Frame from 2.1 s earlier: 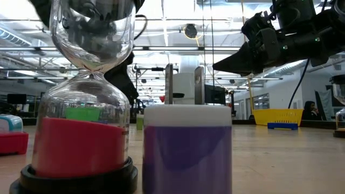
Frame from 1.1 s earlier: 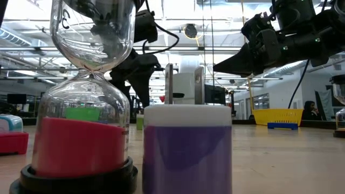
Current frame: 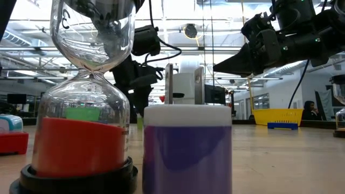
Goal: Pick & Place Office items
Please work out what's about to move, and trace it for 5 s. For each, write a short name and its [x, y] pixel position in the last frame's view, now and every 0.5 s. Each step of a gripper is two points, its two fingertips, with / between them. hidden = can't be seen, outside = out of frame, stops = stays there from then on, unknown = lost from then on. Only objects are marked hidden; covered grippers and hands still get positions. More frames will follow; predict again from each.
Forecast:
green wall charger: [141, 122] [141, 122] [141, 122] [138, 116] [121, 88] [111, 71] hidden hidden hidden hidden hidden
robot's left gripper: [136, 121]/[147, 120] [139, 120]/[144, 121] [145, 119]/[147, 120] [145, 128]/[145, 130] [141, 111]/[140, 111] [74, 56]/[63, 48] outside outside outside outside outside

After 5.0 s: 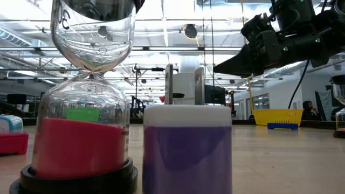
robot's left gripper: outside [6, 44]/outside [118, 66]/[118, 65] [120, 73]/[120, 73] [126, 75]/[126, 75] stops
robot's right gripper: [214, 69]/[214, 69] [213, 68]/[213, 68] [214, 68]/[213, 69] [213, 66]/[213, 66] [212, 67]/[212, 67] [211, 65]/[211, 65] [228, 62]/[227, 64] [224, 62]/[221, 64] [212, 80]/[213, 77] [183, 91]/[196, 92] [170, 111]/[184, 113]

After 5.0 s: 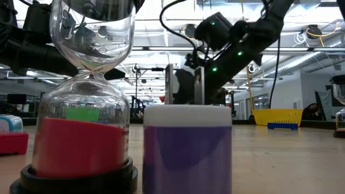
robot's left gripper: [126, 74]/[126, 74] [125, 78]/[125, 77] [125, 79]/[125, 78] [124, 81]/[124, 80] stops
robot's right gripper: [170, 111]/[184, 113] [171, 126]/[184, 125] [176, 130]/[183, 129] [195, 107]/[201, 107] [216, 86]/[221, 88] [193, 105]/[204, 107] [188, 123]/[199, 123] [192, 127]/[201, 126] [191, 129]/[200, 126] [194, 130]/[198, 128] [204, 110]/[208, 110]

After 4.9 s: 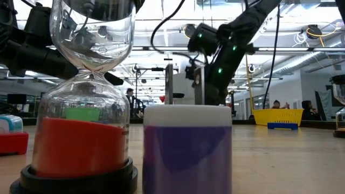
robot's left gripper: [124, 81]/[124, 81] [124, 82]/[124, 82] [124, 82]/[124, 81] [124, 82]/[124, 81] [124, 82]/[124, 81] [124, 82]/[124, 81] [124, 82]/[124, 81] [124, 82]/[124, 81] [126, 80]/[125, 79] [142, 80]/[142, 79] [148, 70]/[148, 69]
robot's right gripper: [197, 118]/[201, 118] [252, 82]/[258, 80] [264, 103]/[271, 102] [262, 109]/[270, 108] [265, 116]/[273, 115] [263, 117]/[271, 116] [262, 116]/[271, 115] [260, 107]/[271, 106] [244, 91]/[245, 91] [225, 74]/[225, 74] [222, 59]/[222, 59]

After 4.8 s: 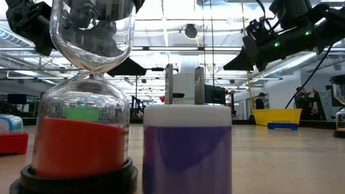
purple wall charger: hidden hidden hidden hidden hidden [110, 104] [99, 118] [99, 121] stops
robot's left gripper: [147, 71]/[147, 71] [152, 78]/[151, 77] [181, 104]/[185, 104] [187, 123]/[195, 128] [176, 124]/[176, 127] [103, 98]/[97, 98] [87, 124]/[78, 126] [106, 116]/[92, 121] [111, 93]/[100, 95] [102, 90]/[99, 89] [111, 86]/[106, 82]
robot's right gripper: [223, 66]/[223, 66] [220, 51]/[220, 51] [220, 46]/[220, 46] [218, 57]/[218, 57] stops

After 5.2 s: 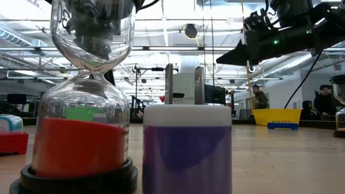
purple wall charger: [100, 121] [100, 121] [100, 121] [62, 91] [0, 40] hidden hidden hidden hidden hidden hidden
robot's left gripper: [115, 88]/[108, 82] [111, 117]/[109, 115] [103, 130]/[99, 131] [98, 121]/[94, 121] outside outside outside outside outside outside outside

